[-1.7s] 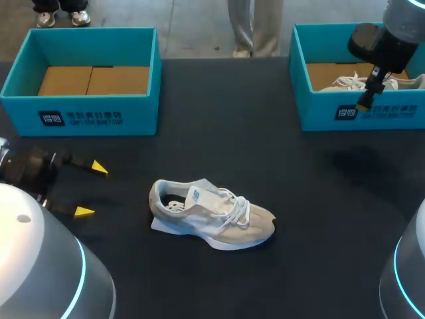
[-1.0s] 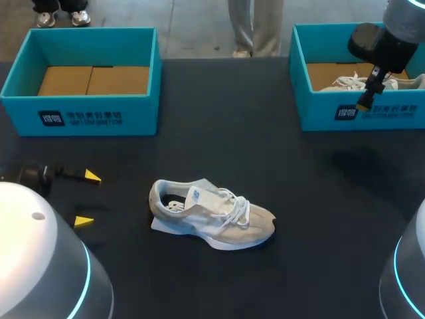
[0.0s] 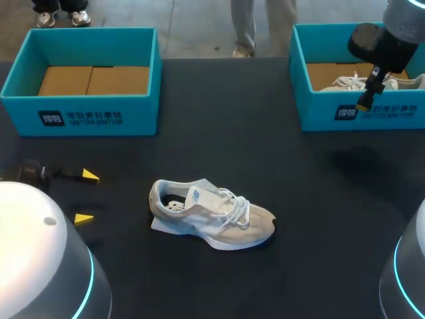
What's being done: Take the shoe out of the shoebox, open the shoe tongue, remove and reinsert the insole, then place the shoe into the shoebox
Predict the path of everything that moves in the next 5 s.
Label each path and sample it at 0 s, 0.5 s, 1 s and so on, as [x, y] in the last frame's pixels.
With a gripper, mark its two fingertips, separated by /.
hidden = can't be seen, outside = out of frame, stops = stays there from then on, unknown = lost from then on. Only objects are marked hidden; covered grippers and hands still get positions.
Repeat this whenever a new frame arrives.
robot's left gripper: [97, 183]/[92, 217] [101, 185]/[96, 215] [99, 189]/[95, 219] [102, 189]/[97, 219] [125, 182]/[117, 212] [144, 184]/[135, 214] [146, 184]/[137, 213] [149, 187]/[138, 217] [159, 189]/[149, 218] [171, 191]/[159, 220] [179, 193]/[167, 221]

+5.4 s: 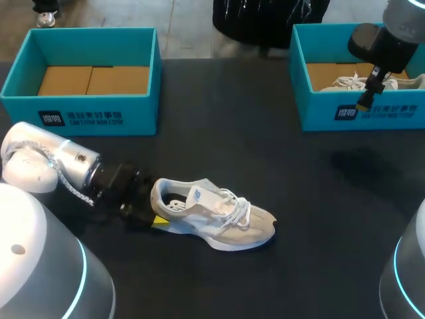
beige and white sneaker: [212, 215] [210, 209] [207, 204] stops
black insole with white logo: [212, 219] [210, 212] stops
robot's left gripper: [179, 197]/[169, 222] [175, 195]/[169, 221] [168, 192]/[166, 218] [169, 196]/[169, 222] stops
robot's right gripper: [361, 109]/[374, 83] [361, 109]/[374, 83] [361, 109]/[374, 83] [361, 109]/[374, 83] [361, 109]/[374, 83] [356, 108]/[372, 84] [319, 112]/[346, 95] [285, 124]/[317, 109] [269, 130]/[301, 115] [269, 130]/[300, 115] [249, 141]/[286, 133]

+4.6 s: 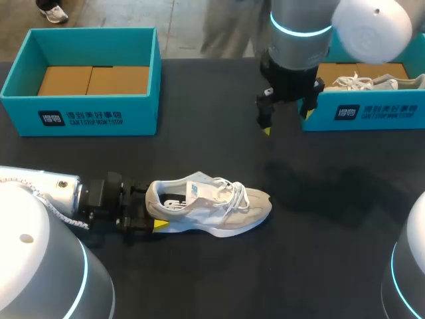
robot's right gripper: [269, 132]/[302, 118] [244, 145]/[282, 137] [215, 155]/[253, 149] [186, 182]/[223, 178] [180, 190]/[216, 184] [181, 202]/[215, 195] [195, 204]/[220, 198] [213, 196]/[214, 195] [232, 189]/[233, 189] [254, 190]/[255, 190] [260, 205]/[274, 203]

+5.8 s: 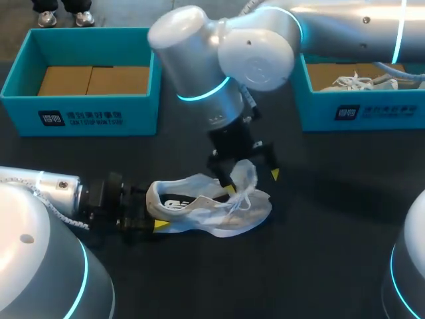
robot's right gripper: [238, 191]/[273, 179] [221, 175]/[253, 154] [204, 173]/[226, 144] [194, 169]/[197, 161] [185, 173]/[185, 172] [190, 183]/[190, 183] [194, 189]/[194, 189] [201, 204]/[201, 204] [201, 205]/[202, 203] [200, 208]/[203, 196] [198, 219]/[203, 197]

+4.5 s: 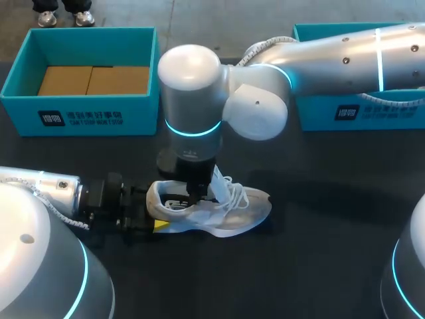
black insole with white logo: [209, 209] [209, 210] [209, 210] [209, 209] [210, 206] [208, 202] [206, 198] [205, 193] [194, 188] [188, 186] [186, 186]
robot's right gripper: [200, 208]/[203, 196] [198, 219]/[203, 197] [201, 210]/[203, 205] [204, 212]/[204, 211] [209, 200]/[209, 200] [215, 192]/[215, 192] [211, 184]/[211, 183] [204, 182]/[204, 182] [191, 174]/[191, 174] [181, 177]/[181, 176] [179, 180]/[179, 169]

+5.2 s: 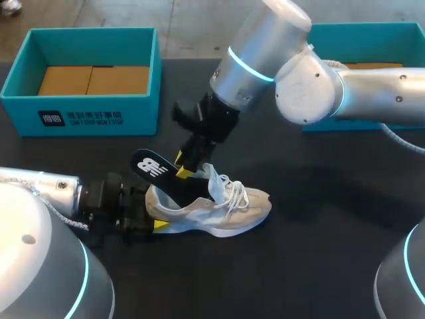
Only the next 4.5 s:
black insole with white logo: [185, 187] [185, 187] [185, 187] [178, 175] [175, 164] [175, 163] [183, 144] [193, 120] [201, 100] [201, 96]
robot's right gripper: [181, 177]/[179, 167] [177, 180]/[176, 173] [172, 183]/[171, 179] [165, 170]/[165, 169] [162, 151]/[163, 151] [164, 153]/[164, 152] [167, 144]/[167, 144] [174, 97]/[175, 97] [193, 87]/[193, 87] [193, 75]/[193, 75]

